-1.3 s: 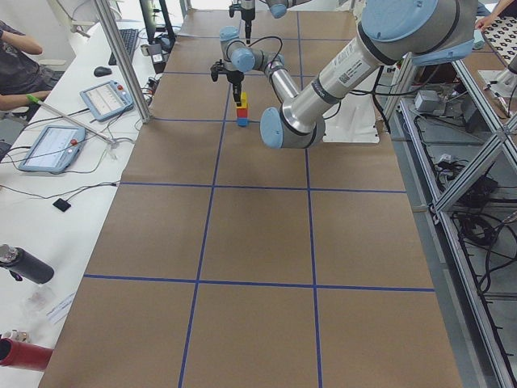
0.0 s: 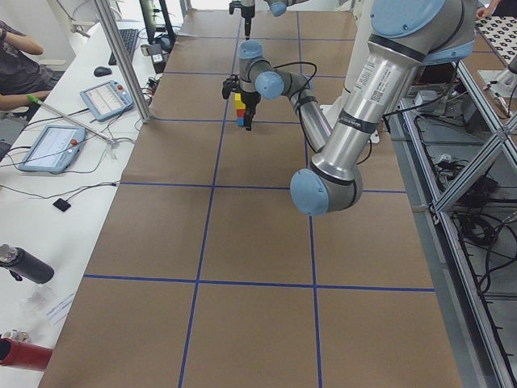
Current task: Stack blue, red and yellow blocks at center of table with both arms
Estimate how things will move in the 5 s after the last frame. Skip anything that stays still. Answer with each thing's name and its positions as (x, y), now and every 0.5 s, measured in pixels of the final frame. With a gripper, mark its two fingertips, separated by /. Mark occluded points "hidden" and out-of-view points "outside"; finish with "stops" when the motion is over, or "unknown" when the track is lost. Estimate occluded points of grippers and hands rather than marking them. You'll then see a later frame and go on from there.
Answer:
robot's left gripper: (248, 130)/(252, 115) (232, 183)/(241, 164) (216, 234)/(227, 211) (214, 243)/(224, 218) (214, 242)/(224, 217) (214, 243)/(225, 218) (221, 248)/(228, 223) (224, 253)/(229, 227) (218, 262)/(224, 236) (220, 265)/(223, 239) (219, 273)/(221, 245)
robot's right gripper: (249, 43)/(250, 36) (246, 34)/(248, 27) (248, 19)/(249, 13) (249, 17)/(250, 10) (250, 17)/(251, 11) (250, 17)/(251, 11) (250, 17)/(251, 11) (250, 17)/(251, 11) (251, 15)/(251, 8) stops

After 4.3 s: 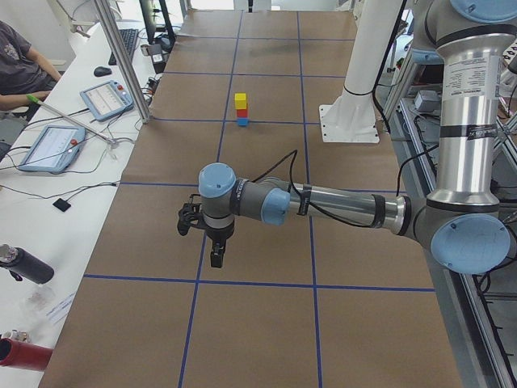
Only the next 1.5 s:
robot's left gripper: (219, 265)/(224, 239) (219, 267)/(222, 240) (220, 277)/(222, 249) (219, 276)/(221, 248)

